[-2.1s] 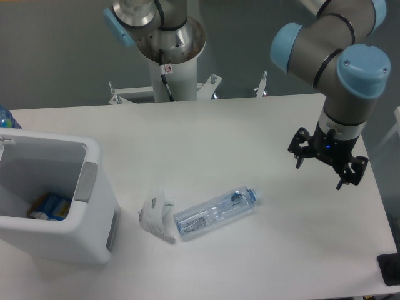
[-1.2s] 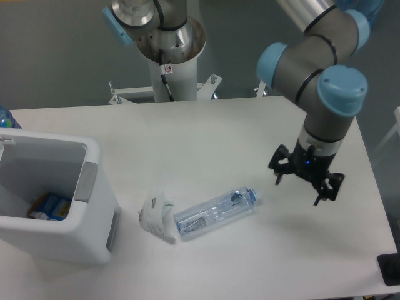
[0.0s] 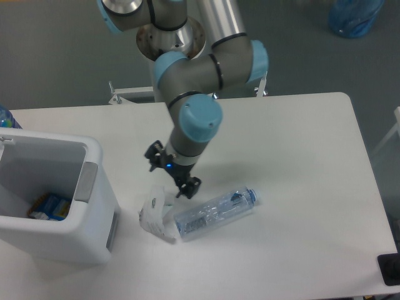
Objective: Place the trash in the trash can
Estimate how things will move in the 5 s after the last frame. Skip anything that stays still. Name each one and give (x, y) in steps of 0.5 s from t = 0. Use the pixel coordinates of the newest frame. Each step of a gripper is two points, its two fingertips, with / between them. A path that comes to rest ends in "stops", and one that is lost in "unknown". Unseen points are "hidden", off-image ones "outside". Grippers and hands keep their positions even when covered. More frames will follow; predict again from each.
crumpled white wrapper: (157, 216) (147, 218) (139, 224) (148, 229) (157, 231) (127, 206) (80, 180) (71, 190) (62, 199) (57, 204) (57, 204)
gripper: (178, 192)/(154, 168) (151, 195)/(138, 185) (144, 192)/(144, 192) (149, 195)/(149, 195) (169, 201)/(169, 201) (150, 171)/(150, 171) (74, 136)/(74, 136) (73, 146)/(39, 116) (177, 206)/(135, 182) (221, 223)/(190, 200) (217, 237)/(191, 213)

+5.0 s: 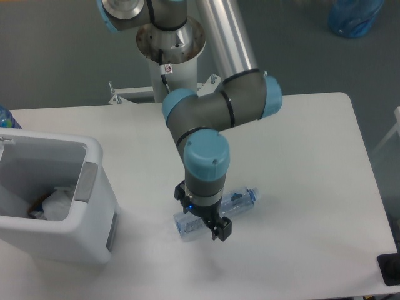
clear plastic bottle: (216, 212) (216, 212) (216, 212) (216, 213) (212, 216) (192, 239) (147, 235) (87, 209) (36, 183) (25, 179) (48, 189)
gripper: (217, 237)/(191, 213) (208, 235)/(185, 210) (199, 236)/(178, 212) (193, 233)/(181, 220) (194, 242)/(184, 232) (181, 267)/(168, 257) (136, 266)/(119, 254) (85, 216)/(65, 198) (8, 194)/outside outside outside

